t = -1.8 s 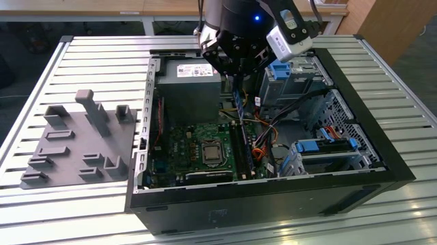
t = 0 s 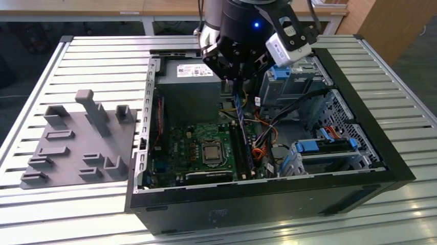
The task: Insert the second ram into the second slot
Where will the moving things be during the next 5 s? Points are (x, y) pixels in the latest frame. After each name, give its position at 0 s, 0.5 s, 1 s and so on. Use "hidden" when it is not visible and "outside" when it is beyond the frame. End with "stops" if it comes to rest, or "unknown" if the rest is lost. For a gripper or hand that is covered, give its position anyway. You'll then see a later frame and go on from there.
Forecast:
blue RAM stick: (238, 103) (238, 104) (238, 104) (238, 105) (238, 106) (238, 108) stops

